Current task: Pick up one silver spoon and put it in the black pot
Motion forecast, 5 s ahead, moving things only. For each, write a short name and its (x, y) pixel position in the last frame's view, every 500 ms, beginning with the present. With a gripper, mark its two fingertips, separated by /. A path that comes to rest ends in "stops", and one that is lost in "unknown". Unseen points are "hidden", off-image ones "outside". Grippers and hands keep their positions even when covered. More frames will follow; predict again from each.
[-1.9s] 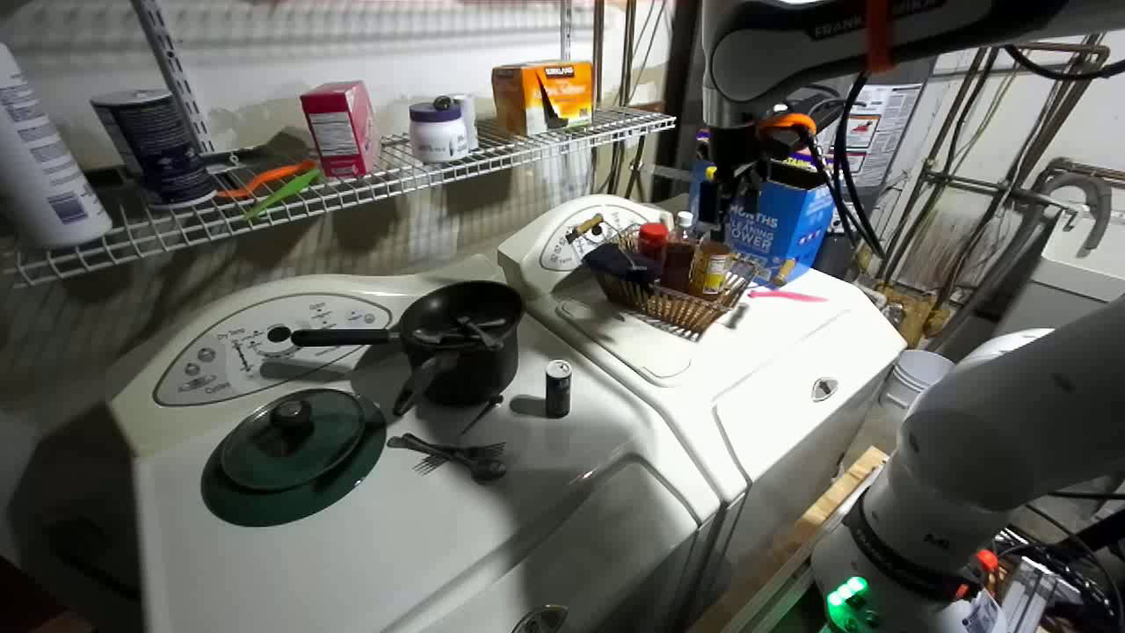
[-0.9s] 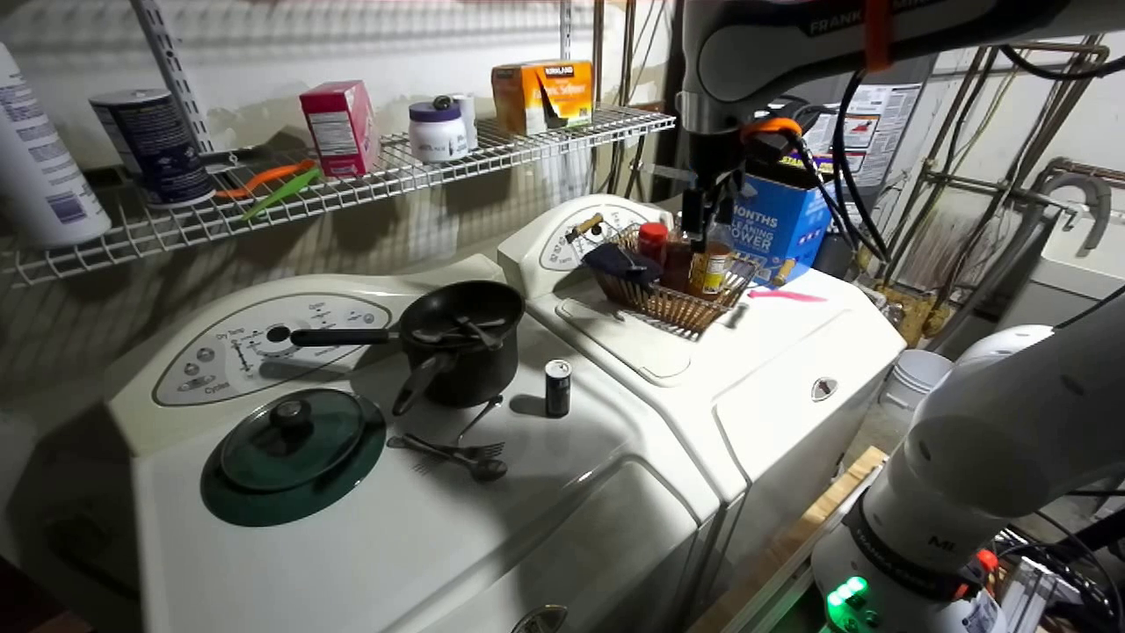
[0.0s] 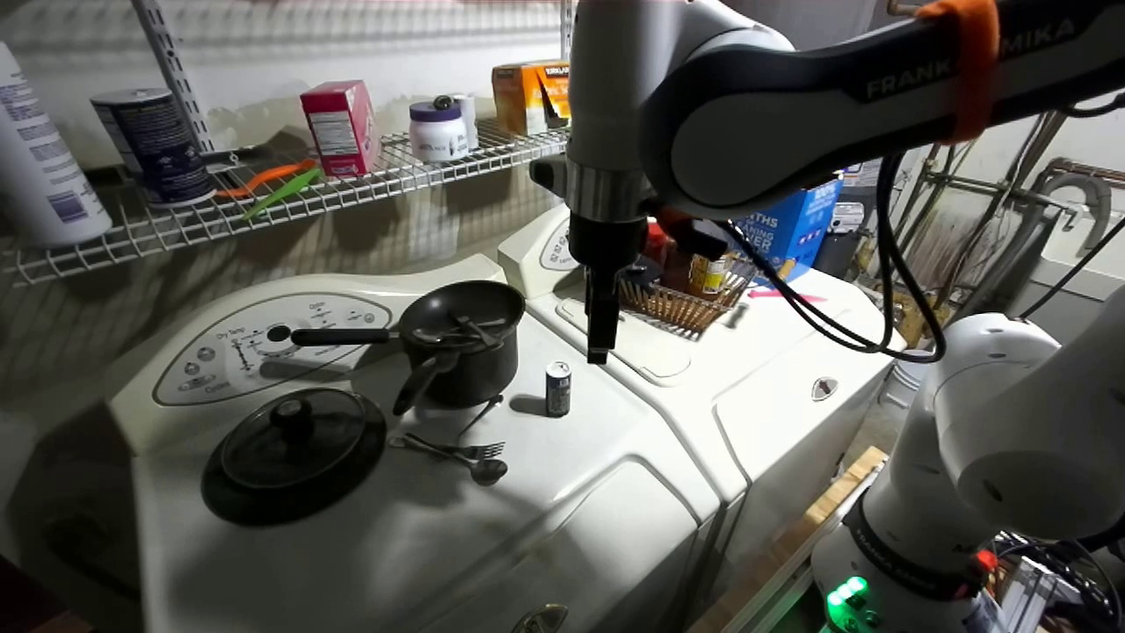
gripper: (596, 309)/(596, 356) (594, 310)/(595, 358) (568, 364)/(571, 413) (530, 402)/(534, 457) (530, 402)/(538, 458) (507, 431)/(525, 491) (507, 447)/(540, 504) (505, 445)/(540, 501) (486, 430)/(524, 485) (491, 409)/(530, 459) (485, 436)/(530, 484)

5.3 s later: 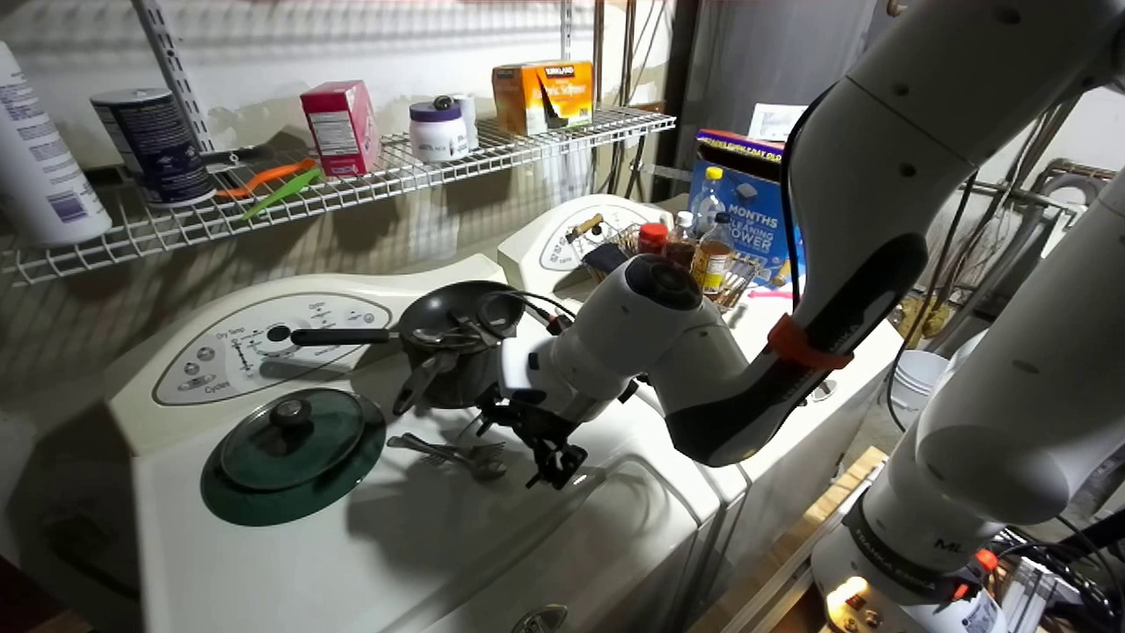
gripper: (483, 435)/(528, 482) (482, 444)/(527, 490) (472, 441)/(516, 489) (475, 435)/(518, 482) (470, 447)/(513, 492) (468, 469)/(493, 493) (470, 468)/(490, 487) (471, 454)/(499, 481) (477, 440)/(505, 466) (485, 450)/(505, 467) (490, 457)/(496, 462)

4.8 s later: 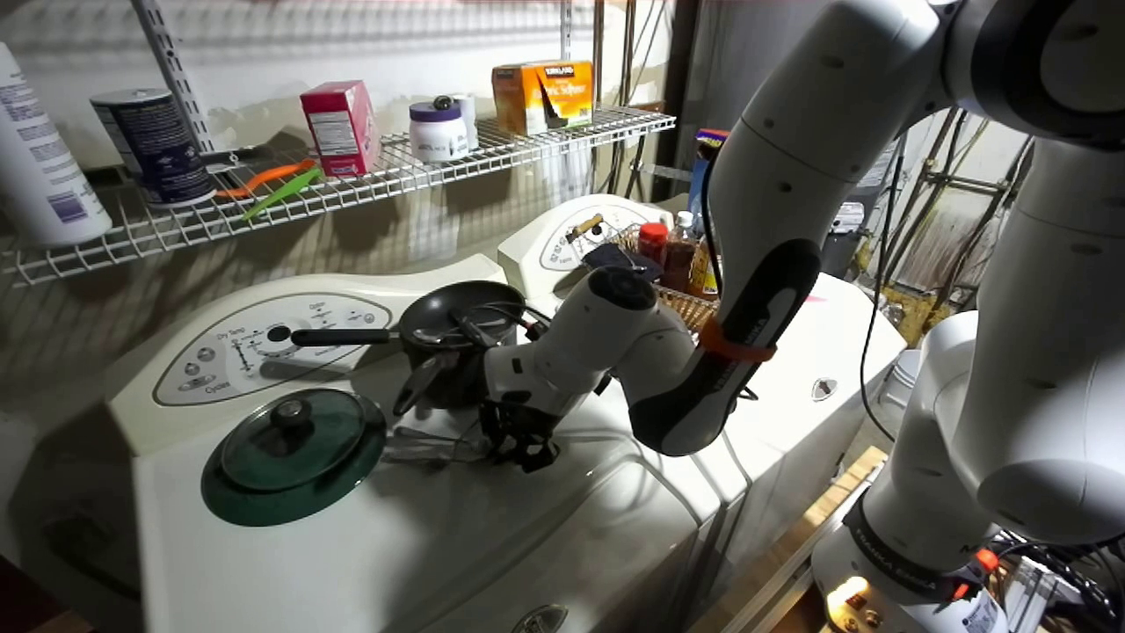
silver spoon: (441, 457) (435, 462) (417, 480) (416, 476) (415, 472) (416, 470) (431, 471) stops
gripper: (491, 458)/(497, 463) (487, 461)/(493, 465) (469, 472)/(476, 477) (458, 464)/(464, 470) (464, 437)/(476, 449) (468, 418)/(503, 450) (458, 436)/(502, 470) (448, 448)/(492, 479) (444, 454)/(489, 485) (440, 468)/(482, 495) (452, 482)/(466, 490)

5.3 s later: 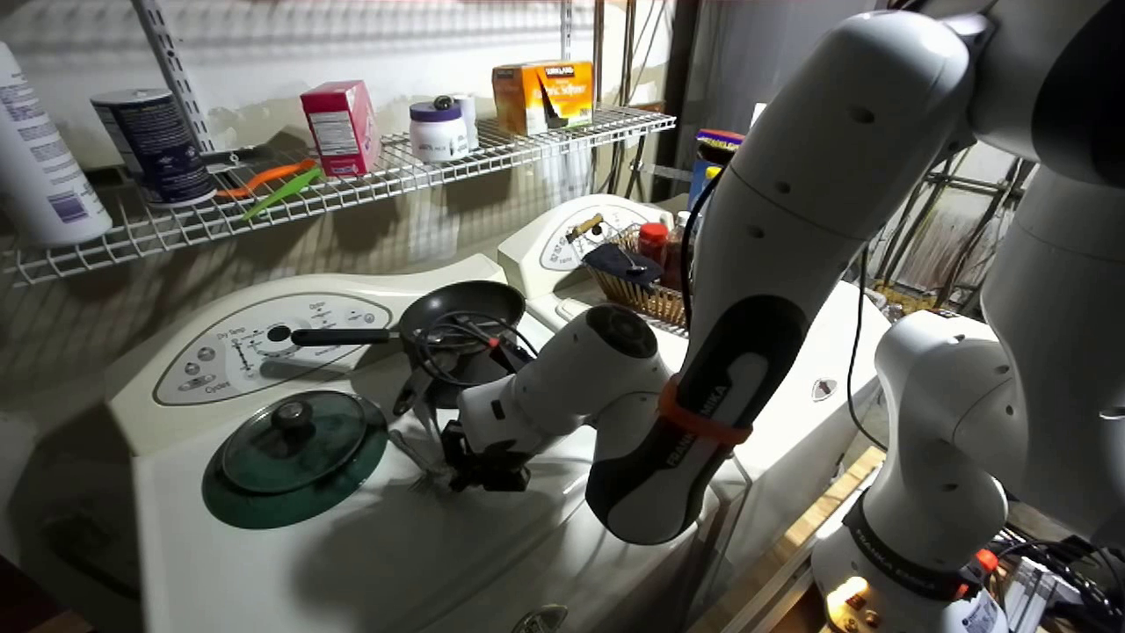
silver spoon: (427, 464) (420, 460) (416, 458) (399, 468) (378, 483) (364, 437) (352, 369) (434, 301) (457, 278) hidden hidden
gripper: (453, 483)/(457, 486) (446, 479)/(450, 481) (446, 473)/(449, 475) (437, 481)/(439, 483) (417, 512)/(420, 514) (378, 494)/(381, 496) (375, 398)/(377, 400) (444, 323)/(445, 326) (467, 298)/(468, 300) (483, 311)/(485, 313) (495, 318)/(496, 320)

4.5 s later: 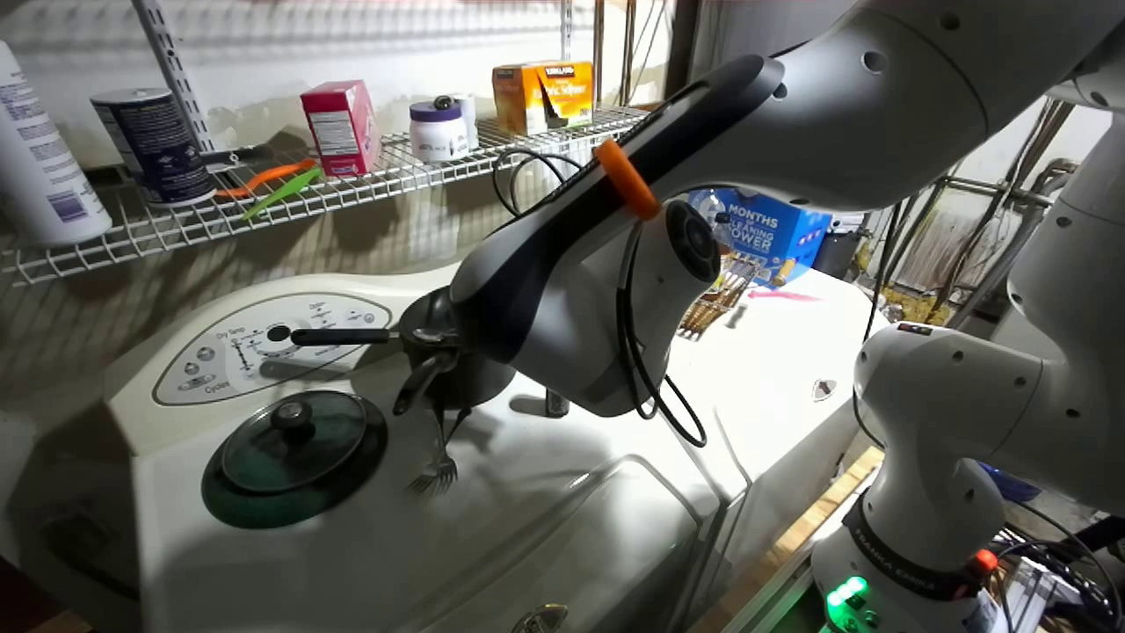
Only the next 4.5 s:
gripper: (482, 310)/(484, 313) (494, 318)/(495, 320) (498, 323)/(500, 324) (498, 322)/(500, 324) (487, 313)/(489, 314) (486, 308)/(488, 310) (482, 304)/(489, 315) (471, 283)/(495, 319) (458, 236)/(492, 287) (495, 310)/(537, 349)

